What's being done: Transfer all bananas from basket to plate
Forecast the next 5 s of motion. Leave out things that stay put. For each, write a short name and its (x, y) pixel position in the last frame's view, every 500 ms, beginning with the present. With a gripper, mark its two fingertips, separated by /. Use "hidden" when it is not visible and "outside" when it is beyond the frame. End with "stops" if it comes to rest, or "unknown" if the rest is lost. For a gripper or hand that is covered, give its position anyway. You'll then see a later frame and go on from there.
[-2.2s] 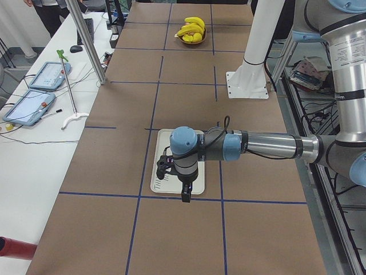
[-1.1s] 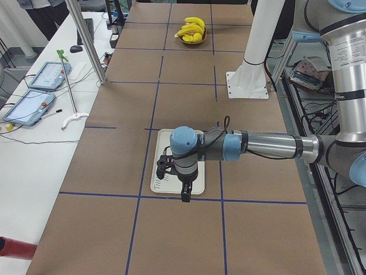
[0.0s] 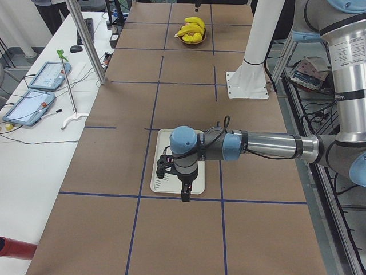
bright yellow banana: (196, 22) (196, 22) (196, 22) (196, 22) (196, 21) (196, 21) (195, 21) (194, 26) (194, 35) (196, 47) (198, 59)
robot's left gripper: (188, 199)/(191, 179) (188, 199)/(191, 179) (188, 199)/(191, 179) (188, 198)/(191, 178) (188, 198)/(191, 178) (188, 198)/(191, 178) (185, 193)/(190, 174) (163, 176)/(171, 159) (159, 158)/(169, 143) (164, 126)/(167, 111) (173, 94)/(173, 80)
robot's right gripper: (197, 12)/(199, 8) (197, 22)/(201, 16) (198, 25)/(202, 19) (198, 25)/(202, 19) (199, 25)/(201, 22) (200, 24)/(201, 21) (201, 24)/(202, 22) (199, 29)/(199, 28) (200, 36)/(201, 36) (203, 51)/(203, 51) (206, 62)/(206, 62)

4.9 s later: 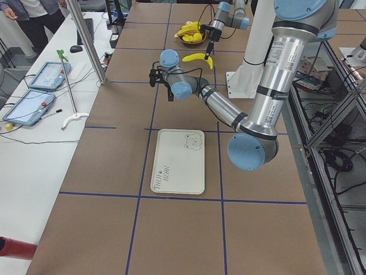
bright yellow banana: (198, 58) (197, 62) (196, 65) (195, 65) (195, 65) (193, 68) (188, 74) (184, 80) (179, 106) (175, 133) (173, 155)
robot's left gripper: (171, 100)/(172, 86) (180, 77)/(179, 64) (187, 71)/(185, 58) (189, 71)/(187, 60) (189, 69)/(187, 62) (189, 68)/(188, 63) (188, 69)/(187, 64) (177, 82)/(175, 77) (168, 107)/(166, 103) (164, 137)/(162, 133) (164, 165)/(161, 160)
robot's right gripper: (206, 60)/(206, 61) (204, 66)/(204, 67) (203, 68)/(203, 68) (203, 68)/(203, 68) (203, 68)/(203, 68) (202, 67)/(202, 68) (201, 63)/(201, 65) (201, 55)/(202, 56) (193, 48)/(195, 46) (192, 42)/(192, 37) (191, 32)/(190, 27)

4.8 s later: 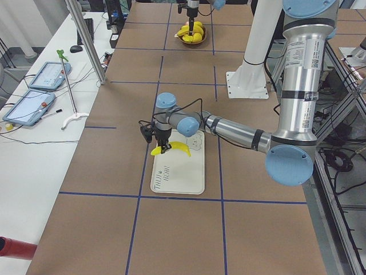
bright yellow banana: (172, 147) (174, 164) (176, 176) (175, 178) (175, 180) stops
robot's left gripper: (163, 153)/(160, 149) (166, 177)/(163, 172) (166, 182)/(163, 177) (168, 186)/(163, 177) (169, 175)/(163, 160) (170, 162)/(165, 147) stops
robot's right gripper: (191, 36)/(191, 31) (191, 29)/(189, 24) (191, 29)/(189, 23) (191, 29)/(189, 23) (191, 28)/(190, 22) (194, 26)/(192, 20) (196, 30)/(194, 24) (196, 32)/(194, 26) (196, 33)/(195, 27) stops

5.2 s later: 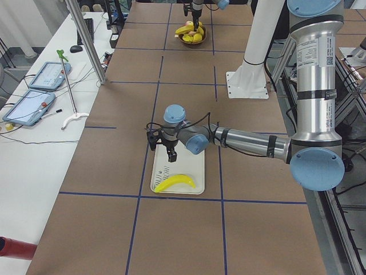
darker yellow banana: (189, 29) (186, 29) (184, 29) (183, 31) (187, 40) (191, 50) (194, 56) (197, 59) (197, 59) (196, 61) (190, 66)
robot's left gripper: (170, 161)/(165, 146) (170, 160)/(165, 145) (165, 146)/(162, 131) (165, 116)/(161, 101) (175, 88)/(171, 74) (183, 72)/(178, 59) (189, 66)/(184, 52) (193, 65)/(189, 51) (193, 63)/(189, 52) (192, 60)/(190, 55) (191, 60)/(189, 55)
robot's right gripper: (195, 31)/(195, 28) (195, 28)/(194, 25) (192, 29)/(191, 27) (191, 33)/(191, 32) (194, 41)/(194, 41) (201, 52)/(201, 54) (207, 59)/(207, 61) (208, 60)/(207, 61) (208, 60)/(207, 61) (208, 60)/(207, 61) (206, 56)/(205, 60)

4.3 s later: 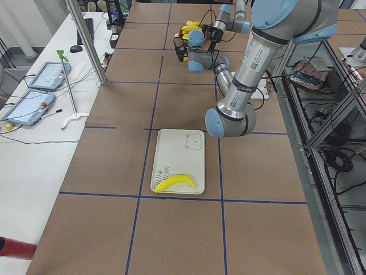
darker yellow banana: (197, 59) (192, 65) (187, 70) (182, 78) (180, 96) (179, 114) (177, 130) (173, 144) (169, 160) (169, 165) (169, 169)
robot's left gripper: (192, 61)/(190, 54) (192, 59)/(190, 55) (186, 66)/(184, 62) (176, 82)/(174, 78) (175, 99)/(173, 96) (174, 120)/(172, 116) (170, 137)/(167, 133) (165, 153)/(161, 149) (162, 169)/(158, 165) (161, 177)/(157, 173) (160, 179)/(152, 169)
robot's right gripper: (208, 60)/(207, 61) (207, 57)/(206, 60) (206, 56)/(204, 59) (204, 54)/(204, 55) (195, 48)/(196, 46) (191, 41)/(190, 35) (190, 33)/(189, 27) (190, 31)/(188, 25) stops

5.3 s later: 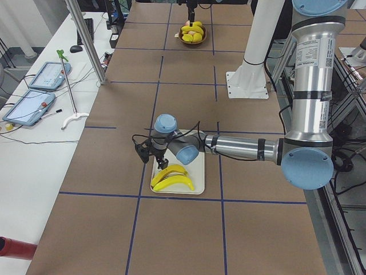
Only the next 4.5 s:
robot's left gripper: (159, 167)/(150, 153) (167, 135)/(160, 121) (173, 123)/(168, 109) (174, 122)/(169, 108) (174, 122)/(169, 108) (174, 122)/(169, 108) (174, 122)/(169, 108) (174, 122)/(169, 107) (174, 115)/(169, 101) (173, 106)/(170, 91)
robot's right gripper: (192, 27)/(190, 21) (195, 24)/(193, 17) (196, 24)/(195, 18) (196, 30)/(196, 23) (199, 32)/(198, 24) (199, 33)/(199, 27) (199, 33)/(199, 30) (199, 31)/(198, 28) (198, 29)/(198, 27) (196, 33)/(196, 32)

